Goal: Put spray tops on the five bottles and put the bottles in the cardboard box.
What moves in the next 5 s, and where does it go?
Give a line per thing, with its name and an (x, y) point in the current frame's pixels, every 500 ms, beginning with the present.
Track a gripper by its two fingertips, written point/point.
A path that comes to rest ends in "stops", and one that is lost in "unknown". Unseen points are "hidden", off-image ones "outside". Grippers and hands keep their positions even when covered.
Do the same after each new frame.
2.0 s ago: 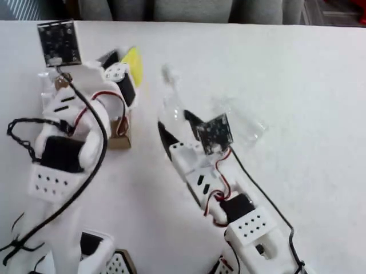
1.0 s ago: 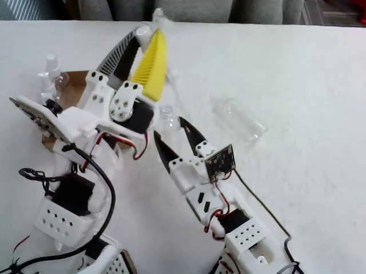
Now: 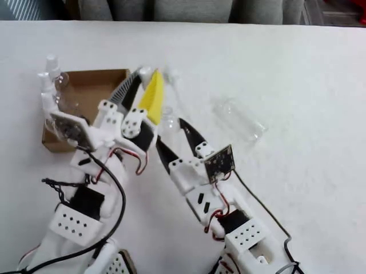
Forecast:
clear plastic bottle: (170, 128) (170, 128) (183, 123) (196, 118) (183, 105) (157, 112) (163, 127) (161, 135) (148, 102) (132, 94) (116, 87)
white spray top: (146, 78) (164, 98) (180, 94) (197, 91) (191, 70) (167, 72) (172, 91) (181, 113) (162, 74) (140, 68) (119, 63)
left gripper: (140, 69)/(158, 70) (156, 84)/(181, 88) (142, 101)/(163, 104) (128, 118)/(145, 120) (157, 147)/(160, 149) (165, 158)/(168, 162) (166, 159)/(170, 164) (163, 159)/(167, 163) (144, 166)/(148, 167) (115, 161)/(119, 162) (85, 155)/(90, 157)
right gripper: (155, 132)/(180, 118) (155, 132)/(180, 118) (168, 122)/(194, 110) (181, 112)/(208, 103) (172, 94)/(200, 86) (147, 103)/(175, 93) (153, 119)/(180, 109) (156, 131)/(185, 120) (138, 94)/(167, 84) (121, 87)/(148, 78) (104, 81)/(129, 72)

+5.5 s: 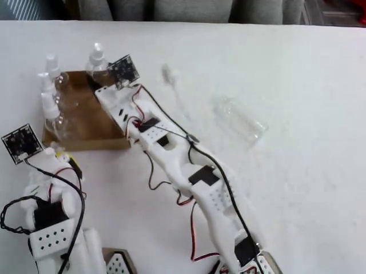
clear plastic bottle: (101, 80) (102, 82) (101, 81) (100, 81) (102, 81) (108, 80) stops
white spray top: (97, 57) (98, 60) (97, 58) (95, 58) (98, 58) (106, 57) stops
right gripper: (87, 74)/(110, 66) (88, 78)/(111, 69) (88, 77)/(111, 68) (88, 76)/(110, 67) (91, 77)/(113, 68) (98, 75)/(120, 68) (99, 75)/(124, 69) (101, 78)/(141, 70) (103, 77)/(144, 64) (133, 88)/(167, 76) (199, 107)/(231, 96)

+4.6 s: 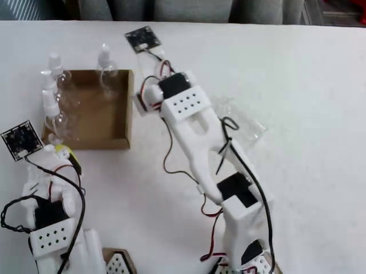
clear plastic bottle: (240, 120) hidden (240, 120) (240, 120) (241, 122) (257, 120) (303, 134) hidden hidden hidden hidden
right gripper: (141, 91)/(173, 80) (214, 111)/(246, 100) (228, 118)/(259, 103) (225, 119)/(254, 104) (226, 119)/(247, 108) (242, 113)/(264, 104) (288, 123)/(311, 118) (297, 147)/(320, 142) (306, 153)/(329, 149) (306, 153)/(329, 150) (304, 151)/(327, 147)

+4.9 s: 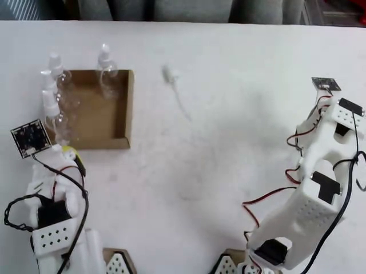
clear plastic bottle: hidden hidden hidden hidden hidden hidden hidden hidden hidden (322, 179) (300, 159)
left gripper: (59, 146)/(64, 146) (59, 146)/(64, 146) (112, 114)/(117, 113) (140, 94)/(146, 93) (152, 82)/(159, 82) (162, 73)/(171, 73) (161, 73)/(178, 71) (161, 74)/(179, 71) (164, 78)/(175, 77) (172, 86)/(182, 88) (161, 82)/(172, 84)
right gripper: (304, 151)/(327, 147) (307, 151)/(330, 148) (316, 161)/(339, 159) (318, 167)/(341, 165) (316, 169)/(339, 167) (314, 171)/(336, 169) (311, 171)/(334, 169) (310, 171)/(333, 169) (309, 171)/(332, 169) (302, 168)/(327, 164) (277, 151)/(306, 146)

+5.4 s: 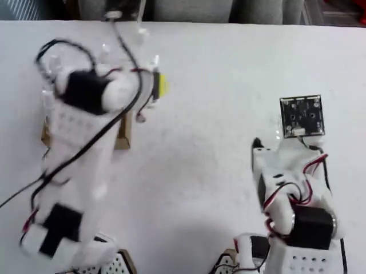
clear plastic bottle: (283, 144) (232, 149) (181, 154) (150, 157) (152, 156) (155, 153) (155, 153) (155, 153) (166, 148) (207, 132) (233, 136)
white spray top: hidden hidden hidden (100, 37) (120, 45) (126, 58) (137, 77) (154, 98) (162, 127) (146, 143) hidden
left gripper: (152, 79)/(165, 80) (122, 62)/(141, 60) (91, 44)/(118, 40) (88, 39)/(116, 35) (111, 49)/(135, 47) (117, 61)/(140, 59) (127, 80)/(149, 79) (130, 85)/(148, 85) (125, 82)/(133, 82) (130, 95)/(134, 96) (146, 111)/(153, 111)
right gripper: (256, 138)/(289, 131) (209, 147)/(238, 135) (162, 157)/(186, 138) (134, 163)/(156, 141) (137, 162)/(160, 141) (141, 158)/(164, 139) (142, 158)/(164, 138) (142, 158)/(165, 138) (152, 151)/(176, 135) (193, 133)/(219, 126) (219, 133)/(245, 132)

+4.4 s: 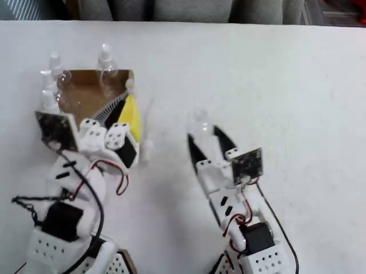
clear plastic bottle: (202, 132) (233, 135) (232, 143) stops
left gripper: (127, 93)/(131, 94) (146, 108)/(151, 109) (149, 124)/(163, 125) (138, 136)/(169, 134) (130, 137)/(161, 135) (130, 140)/(158, 142) (138, 157)/(160, 168) (148, 169)/(173, 189) (146, 170)/(167, 190) (139, 182)/(155, 198) (136, 184)/(150, 198)
right gripper: (188, 133)/(214, 126) (219, 132)/(245, 130) (217, 142)/(243, 140) stops

